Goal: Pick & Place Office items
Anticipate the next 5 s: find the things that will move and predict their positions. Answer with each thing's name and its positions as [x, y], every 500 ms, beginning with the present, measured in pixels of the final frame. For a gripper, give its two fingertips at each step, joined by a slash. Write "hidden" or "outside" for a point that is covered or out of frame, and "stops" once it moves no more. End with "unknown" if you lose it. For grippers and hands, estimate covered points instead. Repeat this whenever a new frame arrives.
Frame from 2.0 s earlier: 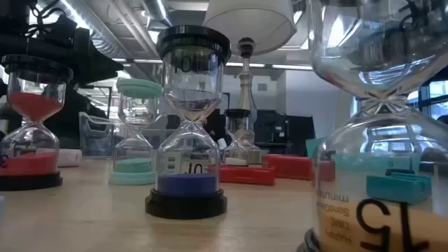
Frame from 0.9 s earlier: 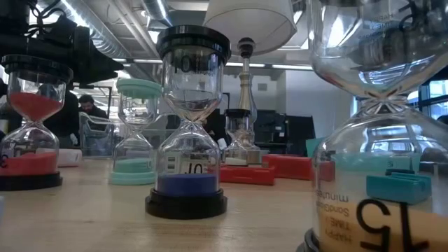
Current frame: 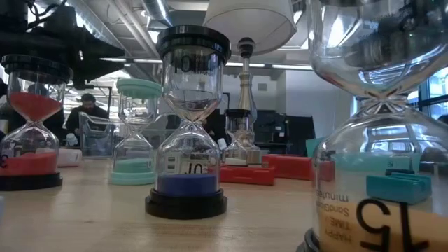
small blue and clear stapler: [399, 167] [399, 167] [399, 167] [399, 167] [399, 167] [399, 167] [399, 167] [375, 143] [325, 93] [275, 45] [236, 14]
robot's left gripper: [124, 66]/[125, 54] [124, 70]/[124, 59] [125, 71]/[124, 60] [125, 71]/[124, 60] [125, 70]/[124, 60] [125, 69]/[124, 60] [125, 69]/[124, 60] [125, 70]/[124, 60] [125, 70]/[124, 60] [123, 47]/[124, 39] [147, 46]/[148, 41]
robot's right gripper: [333, 57]/[336, 70] [332, 33]/[328, 55] [366, 5]/[341, 31] [346, 40]/[327, 62] [376, 75]/[358, 89] [395, 106]/[378, 116] [399, 119]/[384, 126] [396, 120]/[387, 125] [364, 93]/[358, 98] [284, 15]/[284, 26] outside/[242, 10]

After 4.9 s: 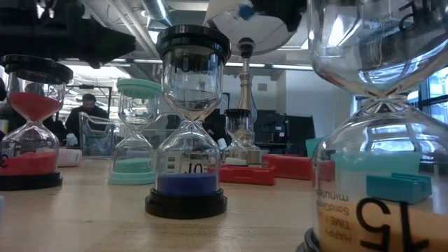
robot's left gripper: [138, 47]/[138, 41] [184, 36]/[185, 37] [192, 16]/[196, 23] outside/[202, 7] outside outside outside outside outside [140, 40]/[153, 48] [159, 43]/[172, 48]
robot's right gripper: outside/[246, 10] [238, 1]/[241, 14] [239, 2]/[241, 15] outside/[238, 3] outside outside outside outside outside/[252, 21] [264, 21]/[265, 43] [265, 22]/[265, 43]

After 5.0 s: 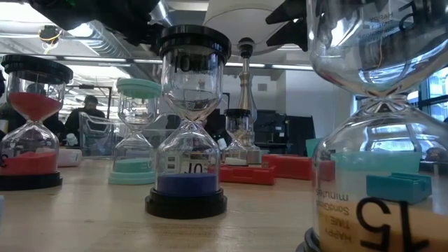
small blue and clear stapler: hidden [210, 73] [146, 81] [122, 112] [115, 132] [110, 139] [105, 144] stops
robot's left gripper: [159, 43]/[172, 48] [187, 64]/[195, 62] [132, 76]/[140, 75] [117, 106]/[127, 106] [115, 122]/[123, 123] [117, 117]/[127, 119] [126, 104]/[137, 105] [150, 94]/[157, 92] [145, 79]/[145, 76] [155, 68]/[155, 66] [154, 84]/[150, 86]
robot's right gripper: [265, 22]/[265, 43] [266, 24]/[266, 44] [265, 26]/[267, 45] [265, 26]/[267, 45] [265, 28]/[267, 45] [266, 28]/[267, 45] [266, 28]/[267, 45] [267, 42]/[275, 55] [271, 43]/[276, 57] stops

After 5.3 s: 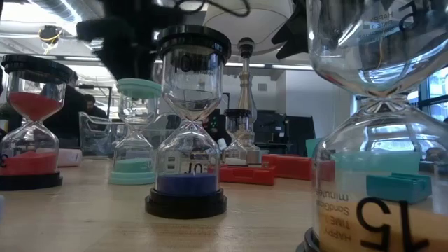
small lavender stapler: hidden hidden hidden hidden hidden hidden [167, 127] [184, 95] [187, 83] [214, 45] [242, 30]
robot's left gripper: [146, 98]/[135, 103] [140, 111]/[137, 109] [134, 133]/[134, 135] [136, 141]/[137, 139] [136, 157]/[137, 160] [137, 162]/[138, 163] [162, 126]/[167, 128] [184, 69]/[192, 75] [183, 63]/[191, 71] [199, 33]/[208, 40] [227, 30]/[238, 40]
robot's right gripper: [271, 42]/[275, 56] [271, 41]/[275, 56] [271, 41]/[275, 56] [271, 41]/[275, 56] [271, 41]/[275, 56] [271, 41]/[275, 56] [271, 41]/[275, 56] [269, 39]/[274, 54] [263, 28]/[270, 48] outside/[258, 33] outside/[245, 36]

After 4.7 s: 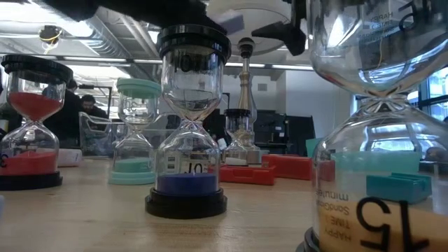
small lavender stapler: [230, 24] [248, 32] [256, 34] [279, 56] [302, 78] [331, 96] hidden hidden hidden hidden hidden
robot's left gripper: [215, 28]/[225, 34] [231, 28]/[242, 38] [232, 26]/[243, 36] [226, 20]/[243, 30] [209, 17]/[227, 29] [187, 19]/[206, 34] stops
robot's right gripper: outside/[249, 34] outside/[245, 35] [243, 14]/[245, 27] [244, 16]/[245, 28] [284, 63]/[288, 67] [333, 88]/[339, 86] [350, 117]/[357, 113] [354, 136]/[359, 132] [353, 143]/[360, 137] [352, 146]/[358, 140] [347, 143]/[357, 134]

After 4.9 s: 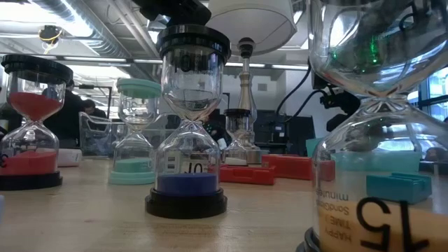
small red stapler: [277, 161] [277, 161] [277, 161] [277, 161] [277, 161] [281, 157] [285, 153] [315, 105] hidden hidden hidden
robot's right gripper: [350, 146]/[359, 138] [317, 119]/[329, 112] [280, 106]/[296, 107] [263, 140]/[280, 139] [263, 149]/[283, 149] [265, 164]/[284, 161] [269, 162]/[282, 158] [301, 93]/[313, 90] [334, 103]/[350, 98] [322, 128]/[336, 127] [321, 142]/[336, 141]

